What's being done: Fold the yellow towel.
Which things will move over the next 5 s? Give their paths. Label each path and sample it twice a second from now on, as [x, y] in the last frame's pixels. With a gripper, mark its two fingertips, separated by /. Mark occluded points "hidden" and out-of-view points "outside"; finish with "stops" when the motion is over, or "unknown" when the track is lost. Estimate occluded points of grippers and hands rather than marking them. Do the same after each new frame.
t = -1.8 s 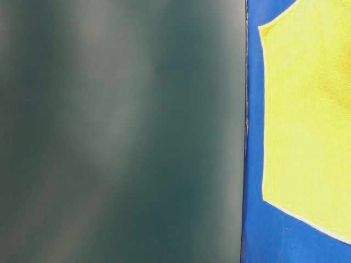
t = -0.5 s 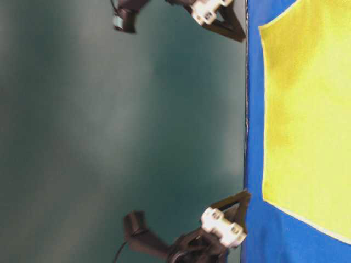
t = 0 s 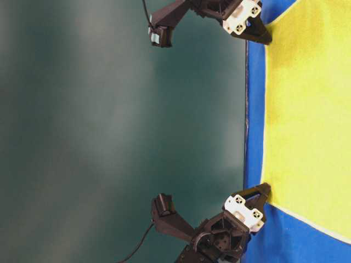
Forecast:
yellow towel: [309, 115] [304, 116] [303, 116] [313, 116] [322, 118] [325, 118] [325, 118] [325, 118] [325, 118] [326, 118] [307, 117]
left gripper: [267, 184]/[270, 187] [255, 188]/[258, 191] [253, 192]/[256, 195] [277, 200]/[281, 204] [312, 212]/[318, 217] [324, 216]/[341, 224] [303, 212]/[326, 219] [272, 204]/[293, 209] [285, 210]/[304, 211] [303, 212]/[313, 214] [277, 211]/[281, 215]
right gripper: [268, 44]/[271, 40] [255, 42]/[259, 39] [250, 36]/[253, 32] [267, 13]/[270, 11] outside outside outside outside [315, 2]/[320, 0] [314, 3]/[318, 1] outside

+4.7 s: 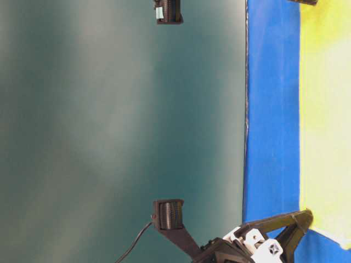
yellow towel: [326, 118] [295, 116] [265, 114] [258, 113] [249, 94] [264, 45] [286, 9] [306, 54] [310, 79] [311, 92] [311, 106]
left gripper: [308, 211]/[312, 215] [257, 211]/[261, 216] [206, 211]/[211, 216] [194, 201]/[199, 206] [167, 117]/[174, 122] [192, 20]/[200, 21] outside [331, 67]/[338, 73] [312, 102]/[324, 112] [289, 145]/[307, 162] [266, 189]/[290, 212]
right gripper: [314, 4]/[318, 1] outside outside [197, 15]/[201, 10] [181, 67]/[184, 64] [191, 73]/[195, 70] outside [223, 108]/[227, 104] [218, 105]/[222, 101] [211, 101]/[215, 98] [205, 97]/[209, 94]

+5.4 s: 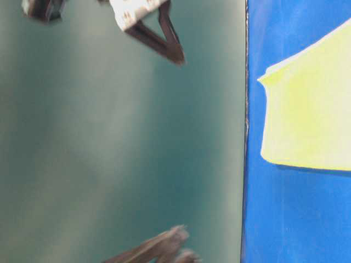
yellow towel: [312, 108] [312, 108] [312, 108] [312, 108] [312, 108] [312, 108] [309, 108] [305, 108] [303, 106] [302, 103] [314, 97]
left gripper: [185, 231]/[197, 256] outside [174, 248]/[182, 256] [217, 184]/[222, 190] [255, 145]/[259, 148] [270, 142]/[274, 145] [259, 142]/[262, 145] [247, 142]/[251, 146] [242, 143]/[246, 146] [246, 143]/[251, 147] [290, 149]/[296, 154]
right gripper: [180, 65]/[184, 61] [171, 1]/[174, 0] [172, 10]/[178, 7] [220, 51]/[224, 47] [259, 79]/[263, 75] [272, 85]/[275, 81] [265, 83]/[269, 79] [259, 82]/[263, 78] [252, 75]/[256, 71] [246, 61]/[250, 57] [277, 43]/[282, 38]

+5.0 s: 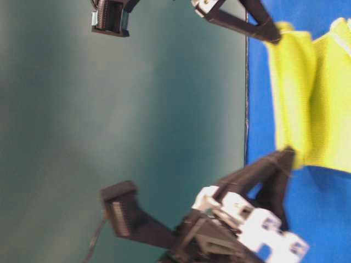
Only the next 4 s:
yellow towel: [314, 98] [324, 96] [324, 99] stops
left gripper: [288, 148]/[294, 153] [347, 151]/[350, 156] [320, 163]/[341, 169] [258, 185]/[281, 196] outside outside outside outside outside
right gripper: [275, 43]/[280, 38] [323, 38]/[329, 32] [310, 37]/[317, 31] [247, 30]/[255, 22] outside outside outside outside outside

